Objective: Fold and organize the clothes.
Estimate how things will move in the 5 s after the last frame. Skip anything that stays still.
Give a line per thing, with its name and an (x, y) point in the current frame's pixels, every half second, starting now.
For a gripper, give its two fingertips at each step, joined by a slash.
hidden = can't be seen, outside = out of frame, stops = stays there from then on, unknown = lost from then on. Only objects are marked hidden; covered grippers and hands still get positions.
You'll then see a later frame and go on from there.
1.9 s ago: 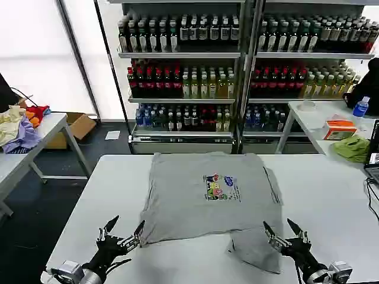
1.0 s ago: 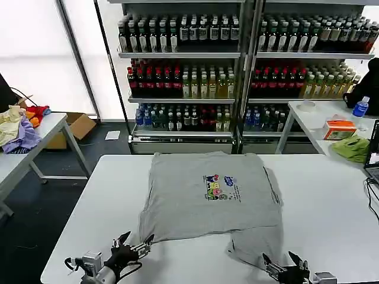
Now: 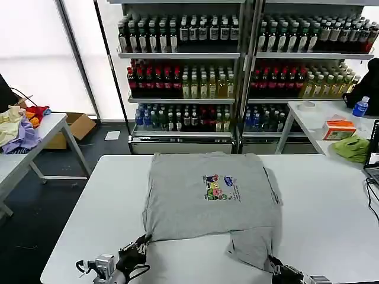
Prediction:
gray printed polo shirt: (214, 202) (211, 205) (209, 204) (209, 196) (207, 189) (207, 188) (207, 188) (207, 188) (206, 189) (205, 192) (202, 205)
robot's left gripper: (149, 236)/(149, 236) (143, 231)/(143, 231) (141, 225)/(141, 225) (147, 208)/(147, 208) (137, 191)/(155, 193) (125, 191)/(143, 192) (130, 204)/(149, 205) (148, 210)/(149, 210) (148, 213)/(148, 213) (143, 219)/(144, 219) (120, 241)/(141, 243)
robot's right gripper: (266, 255)/(266, 255) (266, 259)/(266, 259) (265, 234)/(265, 234) (267, 195)/(267, 195) (246, 179)/(264, 180) (248, 182)/(266, 182) (254, 201)/(265, 201) (259, 210)/(259, 210) (259, 211)/(259, 211) (258, 218)/(258, 218) (244, 245)/(261, 242)

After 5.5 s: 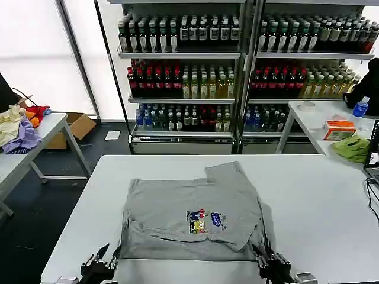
gray printed polo shirt: (199, 217) (199, 217) (199, 217) (199, 217) (199, 217) (199, 217) (199, 217) (198, 217) (197, 220) (196, 228) (196, 232)
robot's left gripper: (103, 243)/(127, 245) (101, 215)/(122, 219) (111, 191)/(129, 194) (124, 181)/(140, 184) (139, 180)/(141, 180) (140, 181)/(141, 181) (138, 178)/(138, 178) (134, 176)/(134, 176) (132, 183)/(132, 183) (134, 205)/(134, 205) (120, 214)/(139, 223)
robot's right gripper: (249, 236)/(271, 233) (254, 189)/(273, 185) (239, 164)/(255, 159) (230, 161)/(245, 157) (232, 166)/(238, 164) (231, 166)/(231, 166) (231, 163)/(231, 163) (235, 159)/(235, 159) (246, 171)/(246, 171) (251, 196)/(251, 196) (251, 212)/(270, 212)

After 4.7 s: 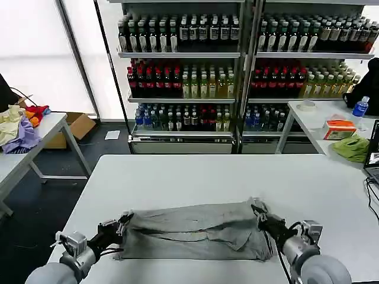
gray printed polo shirt: (196, 232) (196, 232) (197, 232) (197, 232) (198, 232) (190, 231) (167, 229) (144, 226) (162, 227) (169, 231) (169, 231)
robot's left gripper: (125, 212)/(143, 220) (111, 211)/(131, 220) (113, 219)/(135, 222) (115, 229)/(137, 227) (133, 236)/(134, 236) (134, 234)/(134, 234) (93, 214)/(94, 214) (81, 196)/(82, 196) (148, 202)/(149, 202) (179, 219)/(199, 229) (181, 213)/(201, 221)
robot's right gripper: (243, 208)/(263, 208) (260, 205)/(281, 204) (278, 188)/(300, 187) (280, 188)/(302, 187) (276, 186)/(298, 184) (274, 186)/(296, 184) (270, 188)/(292, 185) (273, 189)/(295, 186) (276, 192)/(299, 189) (285, 193)/(309, 191) (286, 194)/(310, 193)

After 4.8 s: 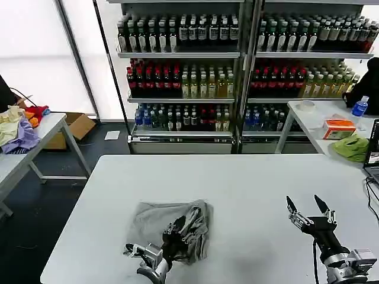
gray printed polo shirt: (169, 231) (169, 231) (169, 231) (169, 231) (170, 231) (168, 232) (156, 226) (143, 221) (139, 217) (163, 221) (177, 224)
robot's left gripper: (183, 217)/(203, 225) (168, 202)/(189, 209) (137, 207)/(158, 209) (143, 223)/(146, 223) (145, 226)/(145, 226) (138, 225)/(139, 225) (78, 210)/(78, 210) (77, 195)/(77, 195) (168, 203)/(171, 201) (194, 203)/(208, 195) (165, 186)/(180, 179)
robot's right gripper: (287, 194)/(312, 193) (280, 193)/(304, 192) (275, 195)/(298, 194) (274, 196)/(297, 194) (273, 197)/(296, 195) (273, 197)/(296, 195) (269, 198)/(291, 196) (270, 200)/(293, 199) (276, 204)/(299, 204) (255, 209)/(277, 209) (215, 212)/(228, 211)

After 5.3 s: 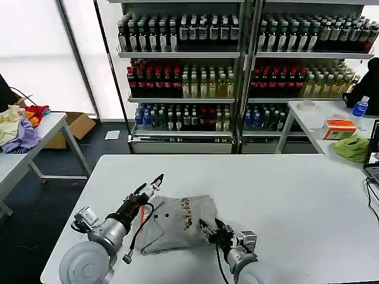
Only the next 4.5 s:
gray printed polo shirt: (176, 224) (177, 225) (201, 228) (220, 228) stops
robot's left gripper: (148, 182)/(162, 174) (138, 182)/(151, 172) (136, 182)/(149, 172) (134, 182)/(147, 172) (133, 184)/(146, 174) (124, 189)/(140, 181) (120, 190)/(136, 183) (106, 191)/(126, 187) (96, 197)/(121, 198) (97, 199)/(122, 203)
robot's right gripper: (206, 219)/(206, 219) (207, 225)/(207, 225) (229, 228)/(248, 227) (253, 214)/(274, 213) (233, 200)/(253, 195) (222, 218)/(242, 214) (237, 204)/(257, 202) (272, 182)/(293, 182) (277, 189)/(299, 188) (267, 195)/(289, 192)

